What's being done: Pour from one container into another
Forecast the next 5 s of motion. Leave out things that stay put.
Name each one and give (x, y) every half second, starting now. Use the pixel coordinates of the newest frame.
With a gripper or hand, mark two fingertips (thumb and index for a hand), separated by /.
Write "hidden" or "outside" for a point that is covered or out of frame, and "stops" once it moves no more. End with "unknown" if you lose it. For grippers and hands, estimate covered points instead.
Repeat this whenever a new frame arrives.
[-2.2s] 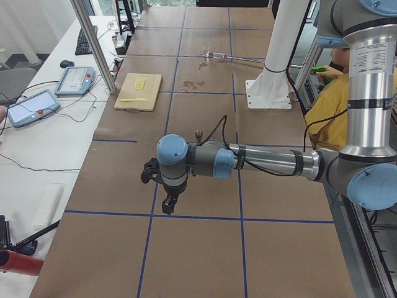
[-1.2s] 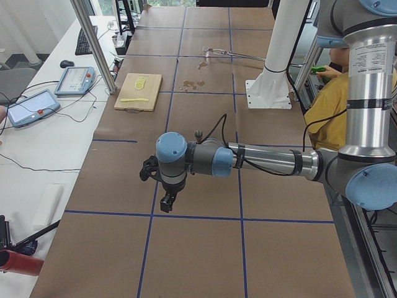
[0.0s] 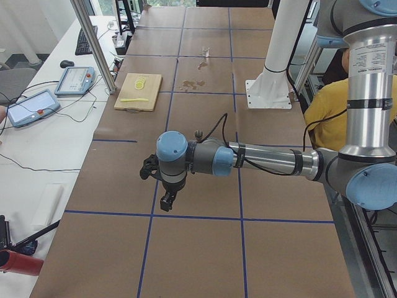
robot's left gripper: (170, 208)/(181, 188) (170, 207)/(180, 187) (166, 204)/(178, 185) (161, 197)/(174, 179) (157, 186)/(167, 170) (177, 172)/(184, 157) (194, 169)/(202, 155) (206, 168)/(211, 153) (209, 165)/(213, 150) (208, 155)/(213, 141) (208, 147)/(213, 135)

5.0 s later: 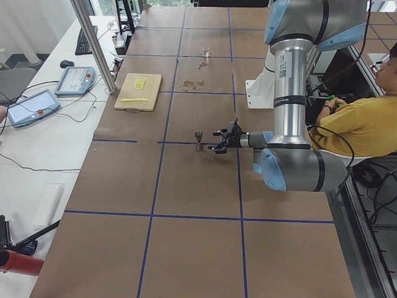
steel jigger: (198, 140) (198, 140) (198, 140) (198, 140) (198, 140) (198, 140) (198, 140) (198, 140) (196, 136) (193, 129) (191, 122)
robot's left gripper: (208, 148)/(213, 135) (207, 146)/(211, 134) (206, 148)/(210, 135) (201, 148)/(204, 135) (199, 146)/(202, 133) (197, 146)/(200, 135) (196, 147)/(199, 136) (195, 146)/(197, 139) (195, 140)/(196, 137) (191, 133)/(192, 130) (188, 123)/(189, 120)

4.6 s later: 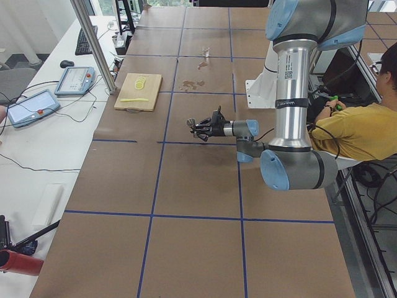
steel jigger: (192, 128) (191, 121) (189, 113) (187, 109) (185, 108) (183, 106) stops
hand on the left: (336, 104)/(335, 100) (336, 104)/(335, 100) (337, 104)/(335, 100) (337, 104)/(336, 100) (337, 104)/(337, 100) (338, 104)/(337, 100) (338, 104)/(337, 100) (338, 104)/(337, 100) (338, 104)/(337, 100) (338, 104)/(337, 100) (343, 100)/(342, 95)
robot's left gripper: (191, 132)/(192, 129) (188, 121)/(189, 118) (186, 114)/(188, 111) (184, 113)/(186, 111) (181, 111)/(183, 109) stops
robot's right gripper: (195, 8)/(192, 5) (195, 8)/(191, 5) (190, 12)/(188, 8) (193, 25)/(192, 20) (201, 33)/(200, 29) (206, 44)/(204, 38) (214, 50)/(211, 44) (215, 51)/(213, 44) (212, 55)/(210, 48) (207, 53)/(206, 47) (205, 57)/(205, 50)

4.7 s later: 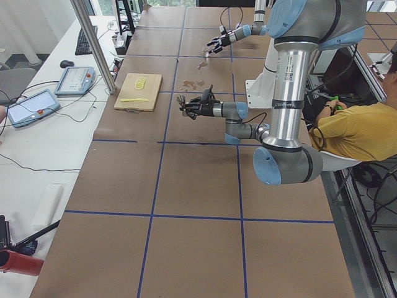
steel jigger: (182, 105) (182, 104) (182, 103) (182, 103) (182, 103) (182, 102) (182, 101) (183, 100) (183, 97) (183, 92) (184, 88)
hand on the left: (338, 104)/(337, 100) (346, 97)/(345, 92) (355, 90)/(352, 83) (359, 86)/(357, 80) (360, 87)/(358, 80) (361, 86)/(359, 79) (362, 86)/(360, 78) stops
robot's left gripper: (180, 109)/(181, 106) (180, 108)/(181, 105) (180, 107)/(181, 104) (180, 106)/(182, 103) (180, 106)/(182, 103) (180, 106)/(182, 103) (180, 105)/(182, 102) (180, 104)/(182, 101) (181, 103)/(182, 100) (182, 100)/(183, 97) (181, 93)/(183, 90)
robot's right gripper: (206, 55)/(205, 49) (205, 57)/(204, 50) (204, 55)/(204, 49) (204, 55)/(203, 49) (204, 56)/(204, 50) (204, 57)/(204, 51) (204, 56)/(204, 53) (204, 56)/(204, 52) (202, 54)/(202, 51) (199, 52)/(199, 48) (198, 51)/(198, 47)

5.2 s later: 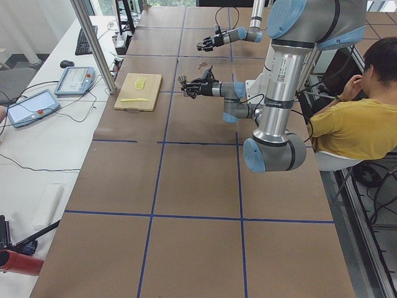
steel jigger: (184, 86) (179, 81) (175, 77) (173, 74) (173, 72) (175, 70) (176, 67) (179, 66) (182, 65) (184, 63) (185, 63)
small clear glass cup: (200, 47) (195, 47) (191, 48) (186, 45) (180, 41) (179, 39) (178, 37) (180, 36) (183, 35) stops
robot's left gripper: (181, 90)/(183, 87) (180, 85)/(182, 83) (174, 81)/(176, 79) (171, 79)/(172, 77) (172, 76)/(174, 74) (173, 73)/(175, 72) (176, 70)/(178, 68) (180, 67)/(183, 66) (182, 67)/(185, 65) stops
robot's right gripper: (198, 51)/(197, 47) (195, 53)/(194, 48) (189, 52)/(189, 47) (183, 49)/(182, 44) (178, 46)/(178, 39) (176, 43)/(176, 36) (176, 42)/(176, 35) (178, 41)/(177, 34) (182, 40)/(181, 32) stops

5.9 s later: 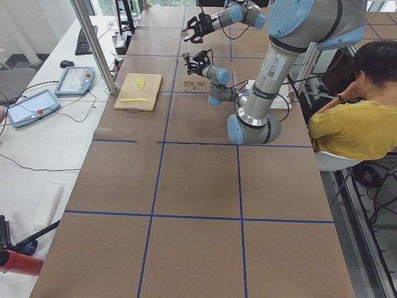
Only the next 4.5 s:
reacher tool with green handle: (324, 96) (324, 96) (324, 96) (324, 96) (324, 96) (324, 96) (326, 96) (330, 85) (328, 88) (326, 91)
hand on the left: (360, 89)/(359, 82) (361, 89)/(359, 81) (360, 88)/(357, 81) (358, 88)/(356, 81) (357, 86)/(354, 79) (356, 87)/(354, 79) (343, 97)/(339, 92) (330, 104)/(327, 99) (329, 104)/(324, 99) (329, 103)/(323, 99)

